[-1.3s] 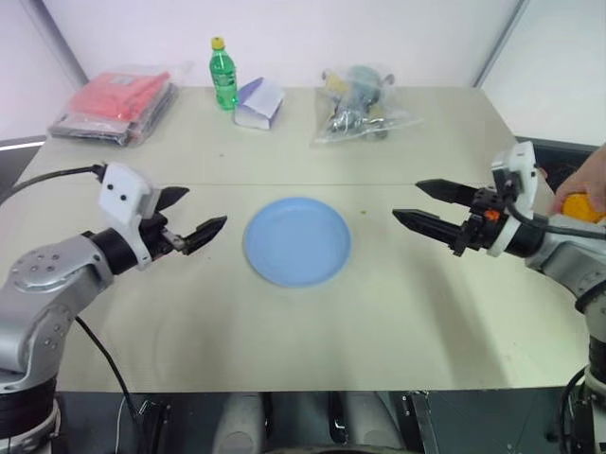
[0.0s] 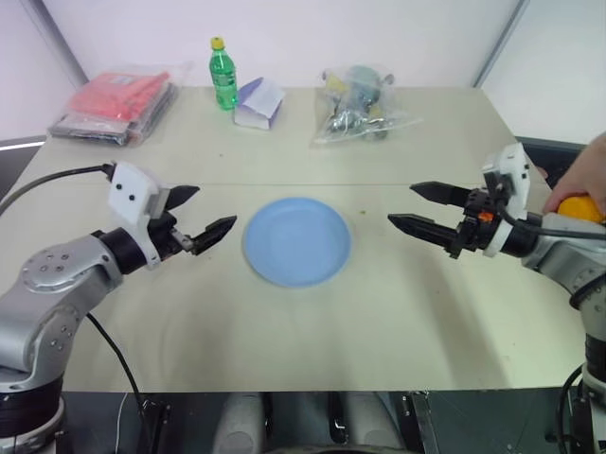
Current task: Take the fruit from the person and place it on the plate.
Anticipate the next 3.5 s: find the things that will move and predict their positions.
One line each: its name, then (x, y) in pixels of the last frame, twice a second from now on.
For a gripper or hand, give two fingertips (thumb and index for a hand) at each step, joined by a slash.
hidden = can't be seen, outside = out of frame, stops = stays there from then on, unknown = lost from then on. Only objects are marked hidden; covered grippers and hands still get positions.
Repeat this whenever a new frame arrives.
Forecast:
orange cylindrical toy food: (580, 214) (396, 135) (349, 117) (352, 119) (352, 118) (345, 141) (326, 206) (317, 230)
left gripper: (237, 216)/(200, 187) (239, 216)/(202, 187) (243, 214)/(207, 185) (247, 213)/(211, 184) (250, 214)/(214, 185) (249, 222)/(213, 194) (243, 243)/(209, 216) (237, 260)/(204, 234)
right gripper: (387, 216)/(409, 186) (385, 212)/(407, 184) (372, 153)/(385, 164) (357, 115)/(365, 151) (347, 113)/(355, 148) (336, 140)/(346, 163) (320, 216)/(333, 206) (312, 243)/(327, 221)
human hand: (604, 214)/(544, 210) (419, 140)/(370, 131) (375, 123)/(320, 115) (378, 123)/(322, 118) (379, 122)/(323, 117) (411, 140)/(360, 128) (491, 191)/(452, 163) (523, 212)/(489, 177)

